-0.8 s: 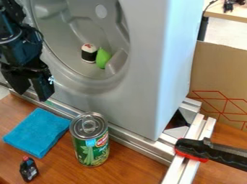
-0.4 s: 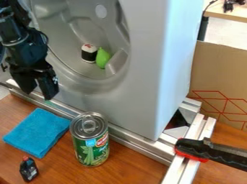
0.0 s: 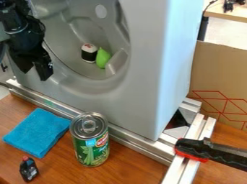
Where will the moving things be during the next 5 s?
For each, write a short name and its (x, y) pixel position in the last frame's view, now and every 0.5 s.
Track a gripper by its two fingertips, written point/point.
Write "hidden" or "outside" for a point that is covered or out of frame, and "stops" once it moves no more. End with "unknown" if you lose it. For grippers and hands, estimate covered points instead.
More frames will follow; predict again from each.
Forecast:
black and white sushi toy: (89, 53) (89, 53) (89, 53) (89, 53) (89, 53) (90, 54) (92, 53) (70, 65) (49, 77) (27, 90) (8, 121)
black robot gripper: (26, 72)/(45, 80) (44, 65)/(63, 73) (59, 64)/(74, 72) (65, 61)/(79, 69) (69, 56)/(80, 64) (75, 55)/(85, 62) (86, 54)/(96, 61) (63, 66)/(75, 72) (41, 77)/(54, 84) (19, 89)/(33, 96) (5, 123)/(10, 130)

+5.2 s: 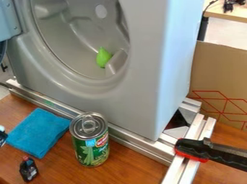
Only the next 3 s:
black and white sushi toy: (0, 135) (0, 152) (0, 158) (0, 161) (0, 164) stops
black robot gripper: (0, 138)/(1, 145) (0, 153)/(0, 160) (0, 158)/(0, 165) (0, 152)/(1, 159) (0, 132)/(5, 138) (2, 98)/(14, 105) (10, 87)/(28, 96)

